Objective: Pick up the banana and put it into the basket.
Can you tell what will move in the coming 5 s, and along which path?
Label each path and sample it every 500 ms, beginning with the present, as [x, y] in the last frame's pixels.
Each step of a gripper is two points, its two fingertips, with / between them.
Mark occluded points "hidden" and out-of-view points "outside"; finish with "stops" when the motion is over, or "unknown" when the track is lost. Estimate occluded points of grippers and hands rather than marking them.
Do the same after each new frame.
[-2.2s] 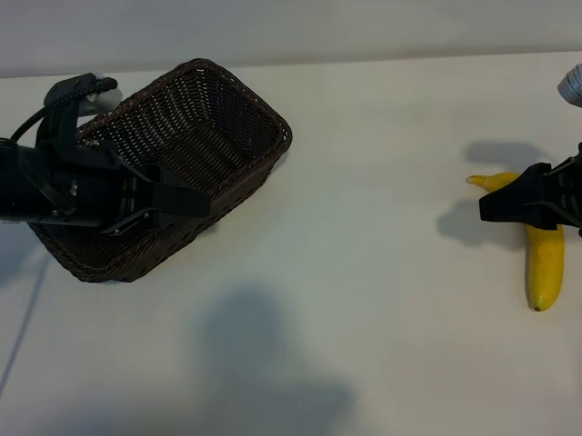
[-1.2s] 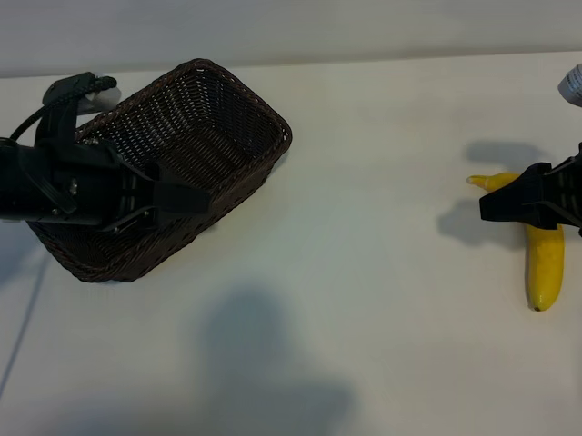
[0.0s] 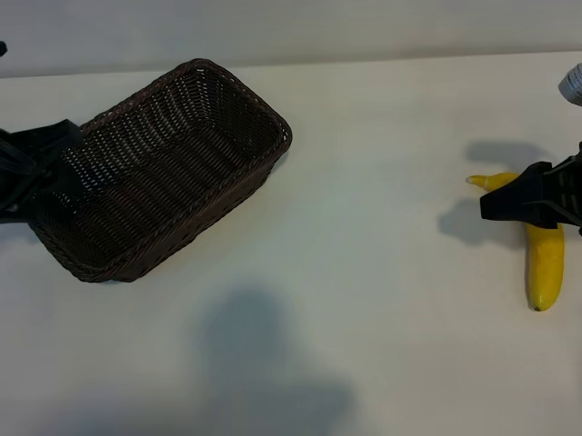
dark brown wicker basket: [160, 172] [160, 172] [160, 172] [158, 173] [155, 174] [153, 175] [149, 175] [151, 169] [177, 153] [208, 152] [253, 178]
robot's left gripper: [35, 209]/[77, 186] outside/[43, 212] [12, 254]/[53, 225] [31, 272]/[67, 242] [36, 272]/[71, 243] [47, 257]/[61, 245] [51, 254]/[62, 245] [49, 241]/[60, 233] [60, 189]/[71, 183] [82, 164]/[92, 160] [146, 183]/[157, 181]

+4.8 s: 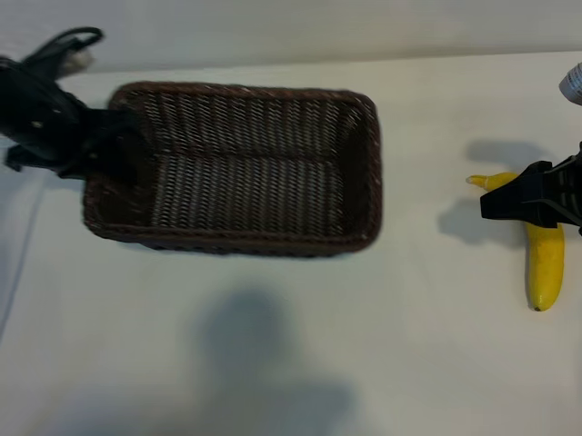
dark brown wicker basket: [235, 169] [284, 190] [304, 186] [311, 185] stops
robot's left gripper: [121, 178]/[132, 175] [183, 201]/[193, 199] [199, 203]/[210, 201] [200, 205]/[214, 201] [189, 199]/[220, 189] [172, 200]/[204, 192] [140, 155]/[175, 150] [10, 99]/[56, 101] outside/[10, 70] outside outside

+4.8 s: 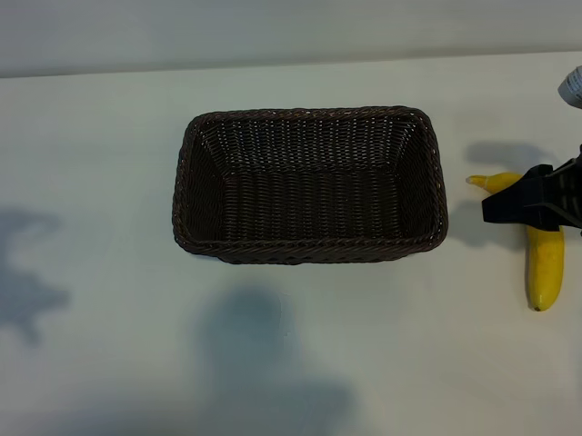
yellow banana: [536, 231] [536, 231] [536, 231] [536, 231] [536, 231] [536, 231] [536, 231] [536, 231] [536, 231] [542, 218] [558, 186]
robot's right gripper: [490, 212]/[521, 213] [490, 212]/[521, 213] [492, 209]/[524, 211] [499, 166]/[531, 169] [498, 143]/[537, 140] [538, 187]/outside [534, 207]/[577, 199] [525, 218]/[565, 209] [519, 225]/[558, 217] [525, 222]/[557, 215] [554, 189]/outside

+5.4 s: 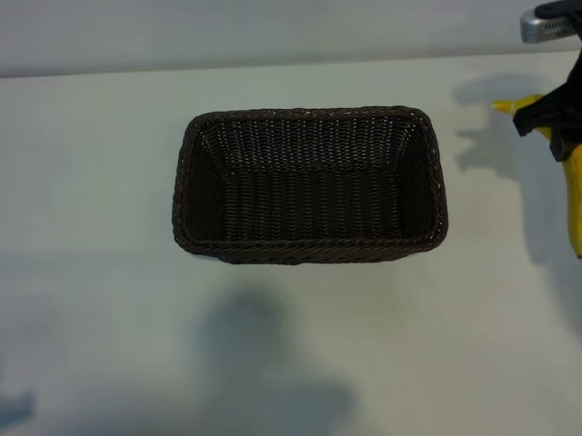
yellow banana: [570, 161] [498, 151] [406, 149] [331, 156] [310, 166] [300, 174] [295, 182] [296, 190] [296, 198] stops
robot's right gripper: [557, 153]/outside [485, 137]/[519, 124] [384, 144]/[413, 126] [319, 160]/[322, 126] [290, 167]/[290, 133] [283, 185]/[285, 154] [281, 185]/[285, 149] [294, 184]/[301, 143] [361, 141]/[381, 108] [430, 116]/[463, 99] [544, 109]/outside

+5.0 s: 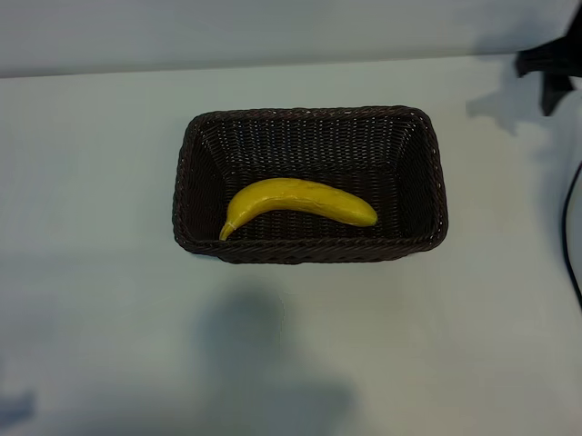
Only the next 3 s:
robot's right gripper: [544, 109]/outside outside outside outside outside outside outside

